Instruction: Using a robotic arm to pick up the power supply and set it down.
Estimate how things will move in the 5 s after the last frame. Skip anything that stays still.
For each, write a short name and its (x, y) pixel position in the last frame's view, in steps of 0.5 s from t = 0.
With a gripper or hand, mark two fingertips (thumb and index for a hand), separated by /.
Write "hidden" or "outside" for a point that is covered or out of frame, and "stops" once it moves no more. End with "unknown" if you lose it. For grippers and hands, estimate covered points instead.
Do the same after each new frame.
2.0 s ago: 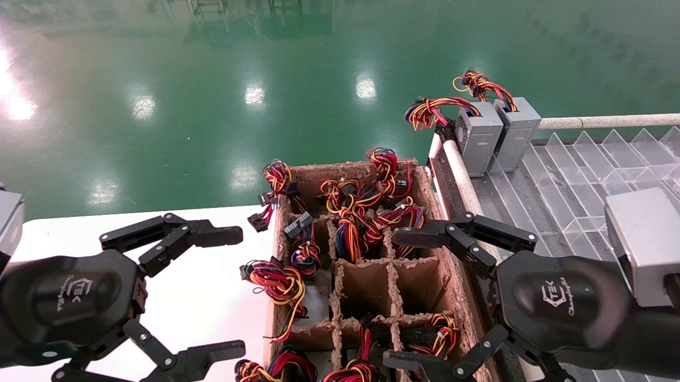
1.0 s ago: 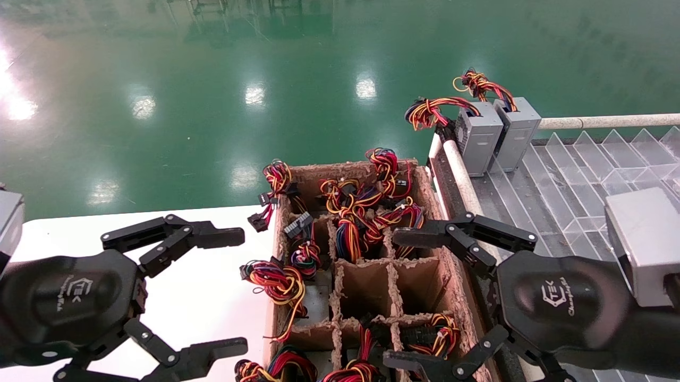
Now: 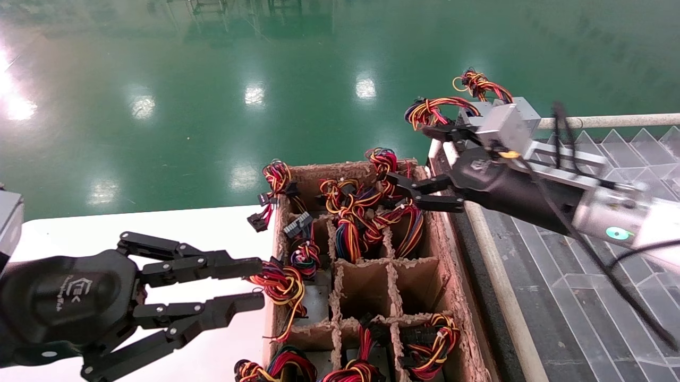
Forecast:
gray power supply with colored cables: (396, 195) (396, 195) (396, 195) (396, 195) (399, 180) (406, 142) (432, 79) (503, 109) (517, 134) (509, 134) (494, 149)
robot's left gripper: (262, 307)/(260, 266) (264, 290)/(263, 280) stops
robot's right gripper: (394, 183)/(421, 145) (377, 174)/(402, 147) (375, 170)/(392, 153) (378, 171)/(384, 164) (378, 132)/(380, 129) (403, 33)/(406, 28) outside outside (552, 26)/(556, 21) (529, 46)/(533, 41) (499, 64)/(502, 60)

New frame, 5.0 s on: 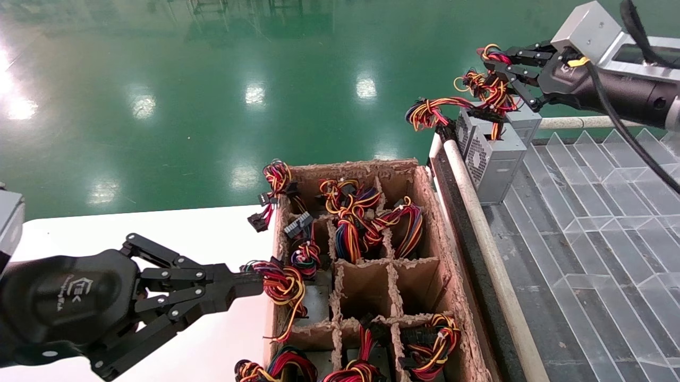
gray power supply with colored cables: (494, 149) (491, 152) (489, 151) (482, 157) (479, 160) stops
human hand: outside outside outside outside outside outside outside outside (83, 35)/(90, 39) (183, 20)/(189, 25) (278, 5)/(284, 13)
robot's left gripper: (264, 288)/(263, 282) (264, 288)/(263, 282) (264, 288)/(263, 282) (264, 288)/(263, 282) (264, 288)/(263, 282) (264, 288)/(263, 282) (264, 289)/(263, 282) (263, 301)/(261, 270) (255, 327)/(253, 251) (245, 346)/(243, 240) (242, 350)/(241, 238)
robot's right gripper: (499, 64)/(502, 60) (485, 79)/(488, 75) (483, 75)/(487, 71) (483, 67)/(495, 53) (483, 51)/(511, 17) (470, 77)/(506, 31) (449, 125)/(480, 74) (425, 204)/(445, 143) (407, 336)/(412, 244) (406, 378)/(407, 272) (406, 363)/(408, 263)

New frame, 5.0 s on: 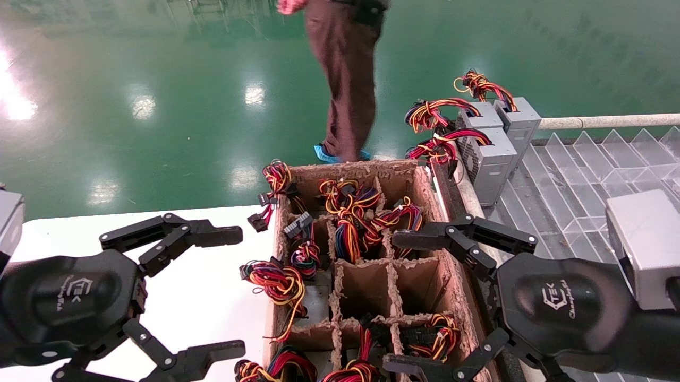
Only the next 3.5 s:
human hand: (278, 5)/(284, 13) (374, 16)/(379, 24) (474, 12)/(479, 20) (566, 23)/(569, 32) outside outside outside outside

